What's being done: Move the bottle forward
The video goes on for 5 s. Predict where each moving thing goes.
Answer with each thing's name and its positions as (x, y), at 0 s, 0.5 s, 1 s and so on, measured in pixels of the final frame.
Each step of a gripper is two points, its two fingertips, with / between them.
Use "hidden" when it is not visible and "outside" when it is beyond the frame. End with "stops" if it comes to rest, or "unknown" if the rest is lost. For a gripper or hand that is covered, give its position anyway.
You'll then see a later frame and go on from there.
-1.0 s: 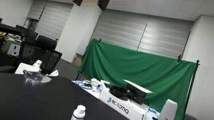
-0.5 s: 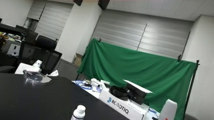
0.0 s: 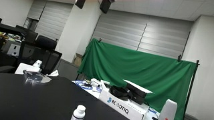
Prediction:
small white bottle: (78, 116) (78, 116) (78, 116) (78, 116) (78, 116) (78, 116) (78, 116) (78, 116) (81, 114) (85, 110) (89, 107)
black two-finger gripper: (80, 8)/(104, 12) (81, 44)/(102, 50) (81, 62)/(100, 69) (82, 64)/(100, 71) (81, 77)/(99, 84) (76, 89)/(93, 96) (75, 96)/(91, 104) (74, 102)/(89, 111) (78, 102)/(91, 109) (83, 99)/(94, 105) (88, 97)/(96, 101)

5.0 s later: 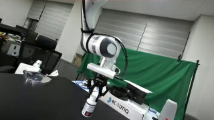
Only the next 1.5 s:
small white bottle: (89, 107) (95, 105) (101, 104) (106, 103)
black two-finger gripper: (88, 97)/(96, 101) (94, 97)/(101, 100) (99, 97)/(107, 100) (104, 97)/(111, 99)

